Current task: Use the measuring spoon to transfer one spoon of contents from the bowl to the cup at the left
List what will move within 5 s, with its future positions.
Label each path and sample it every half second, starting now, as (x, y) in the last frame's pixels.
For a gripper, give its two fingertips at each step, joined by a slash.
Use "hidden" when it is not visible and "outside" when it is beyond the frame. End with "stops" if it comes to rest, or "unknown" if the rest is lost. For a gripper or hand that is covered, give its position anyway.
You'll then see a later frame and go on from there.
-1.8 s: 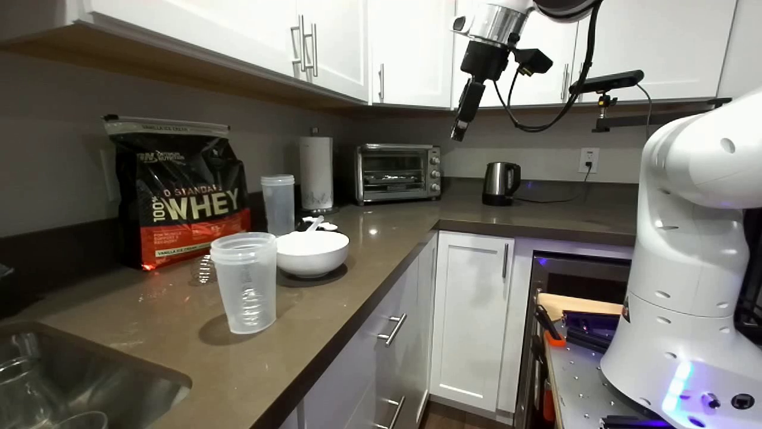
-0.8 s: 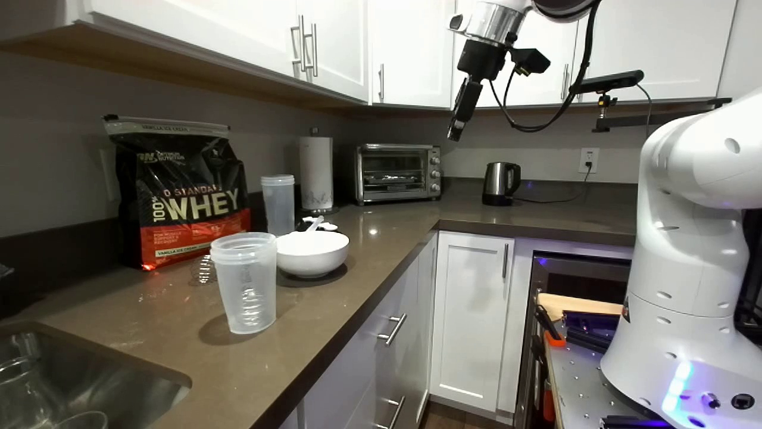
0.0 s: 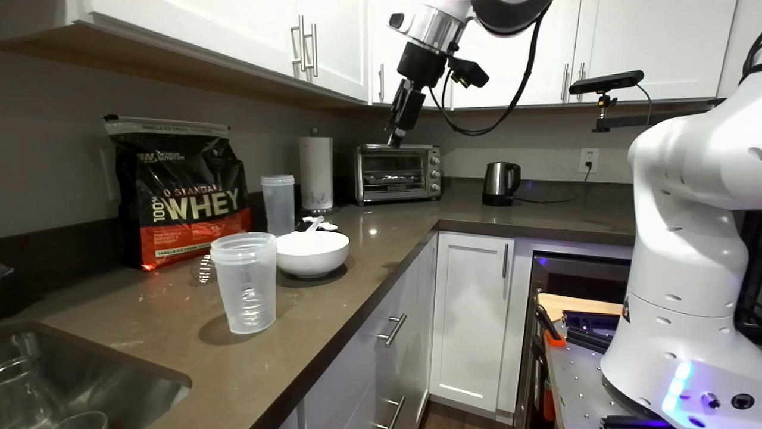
gripper: (390, 134)/(393, 147) (360, 147)/(368, 165) (333, 162)/(345, 183) (326, 179)/(341, 198) (326, 181)/(341, 199) (332, 193)/(347, 207) (320, 191)/(333, 201) (320, 207)/(330, 214) (319, 216)/(329, 222) (312, 217)/(323, 224) (317, 223)/(320, 226)

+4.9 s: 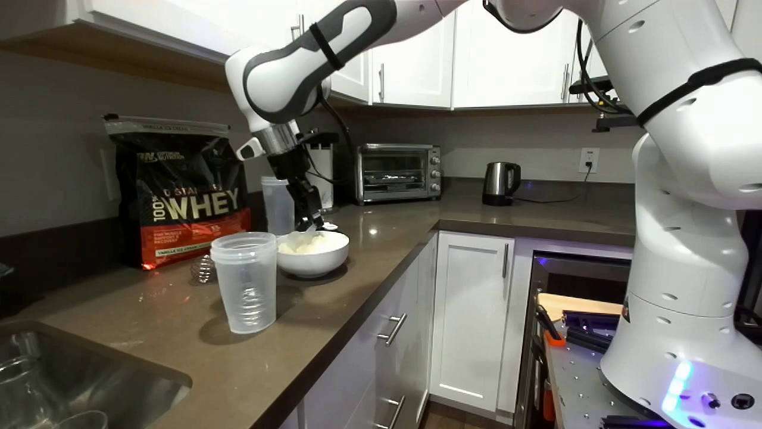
clear plastic measuring scoop: (301, 236) (301, 236) (301, 236) (301, 236) (302, 238) (302, 231) (297, 226) (284, 228) (280, 226) (285, 221) (290, 215)
gripper: (316, 223)/(320, 226) (318, 222)/(323, 225) (321, 226)/(323, 227) (319, 227)/(325, 230) (321, 230)/(322, 230) (322, 220)/(323, 220) (318, 211)/(319, 211) (302, 222)/(302, 223) (303, 228)/(303, 229) (306, 221)/(306, 221) (309, 214)/(310, 215)

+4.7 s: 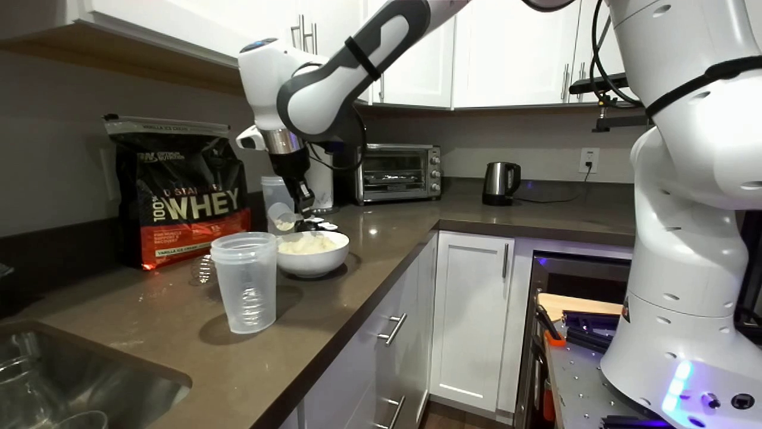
clear plastic measuring scoop: (285, 216) (295, 215) (300, 221) (304, 227) (304, 230) (301, 237) stops
gripper: (306, 216)/(306, 217) (316, 212)/(317, 213) (325, 211)/(325, 211) (323, 212)/(323, 212) (322, 213)/(323, 214) (317, 211)/(326, 220) (314, 214)/(325, 225) (314, 213)/(321, 221) (314, 213)/(322, 221) (314, 215)/(323, 223) (317, 221)/(322, 225)

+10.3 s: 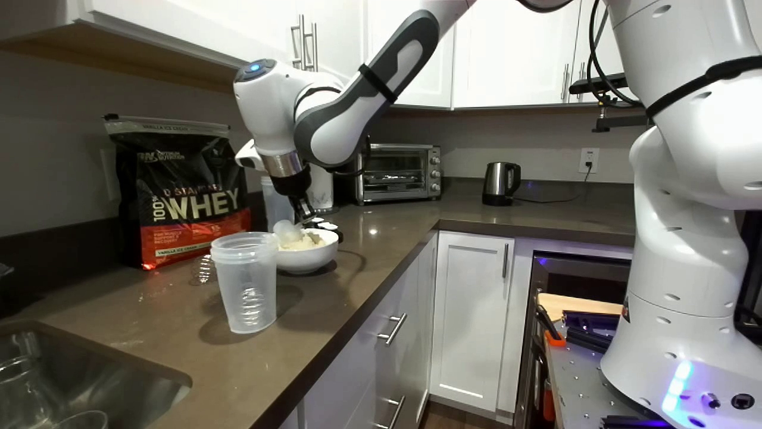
clear plastic measuring scoop: (289, 232) (292, 232) (293, 237) (296, 240) (301, 242) stops
gripper: (307, 224)/(308, 225) (309, 225)/(310, 226) (310, 228)/(311, 229) (313, 233)/(314, 234) (321, 240)/(322, 241) stops

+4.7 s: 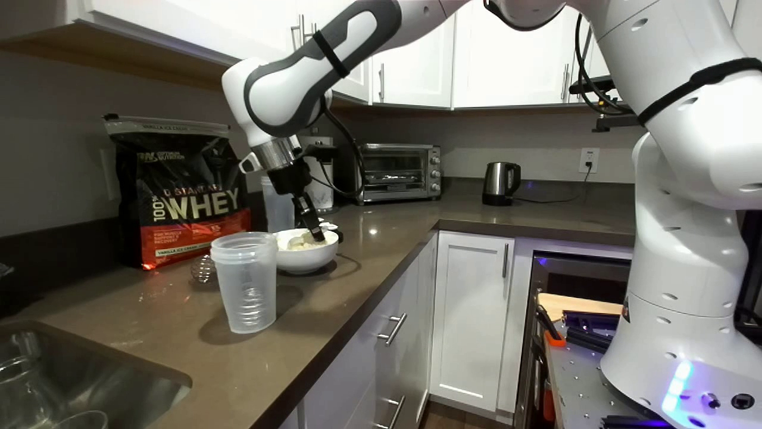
clear plastic measuring scoop: (301, 244) (305, 241) (304, 239) (302, 237) (301, 235) (299, 227) (297, 222) (294, 217) (287, 205) (276, 194) (264, 190)
gripper: (321, 239)/(321, 240) (324, 235)/(324, 236) (325, 234)/(325, 234) (321, 227)/(321, 227) (319, 226)/(319, 227) (318, 219)/(318, 219) (319, 215)/(319, 216) (317, 211)/(317, 212) (310, 200)/(310, 200) (301, 190)/(301, 190) (292, 188)/(292, 188)

